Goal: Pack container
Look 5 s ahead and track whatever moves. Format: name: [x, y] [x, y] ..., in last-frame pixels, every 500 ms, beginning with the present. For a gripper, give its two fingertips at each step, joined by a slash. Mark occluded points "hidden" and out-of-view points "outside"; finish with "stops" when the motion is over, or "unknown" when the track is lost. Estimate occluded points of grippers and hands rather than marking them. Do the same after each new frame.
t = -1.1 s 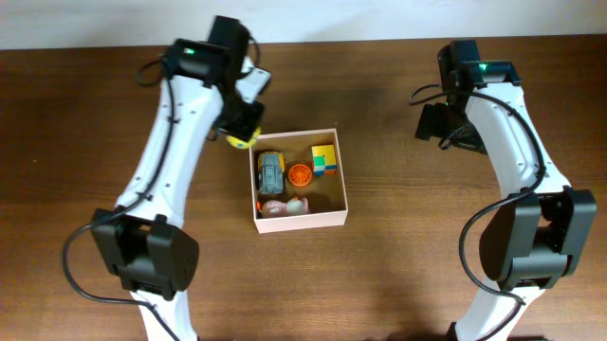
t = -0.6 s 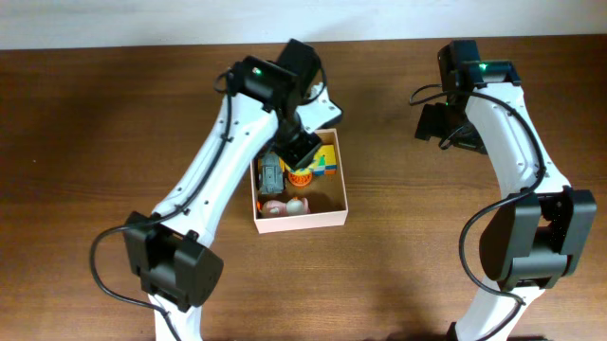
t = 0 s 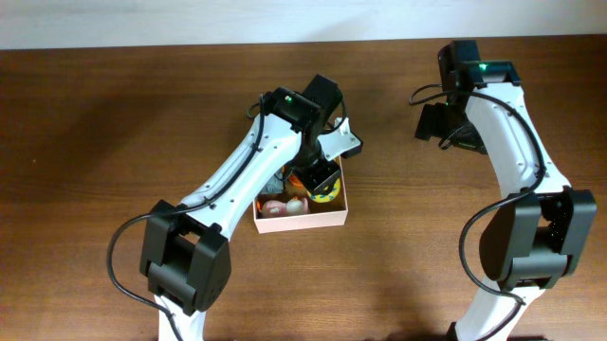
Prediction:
yellow spotted ball: [323, 189] [322, 201] stops
robot's left gripper: [320, 178]/[330, 190] [316, 172]/[339, 198] [317, 165]/[343, 195] [227, 100]/[272, 114] [145, 106]/[193, 103] [147, 107]/[195, 104] [145, 105]/[194, 102] [131, 27]/[188, 25] [135, 113]/[193, 115] [148, 189]/[204, 196] [165, 212]/[217, 220]

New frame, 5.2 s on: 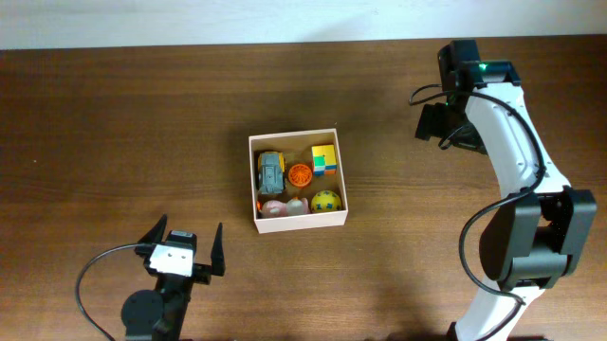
robot's right gripper: [430, 137]/[476, 148] [430, 137]/[476, 148] [430, 137]/[476, 148] [430, 137]/[476, 148] [462, 113]/[519, 134] [489, 162]/[541, 181] [440, 205]/[488, 207] [428, 213]/[472, 216] [422, 215]/[466, 215] stops

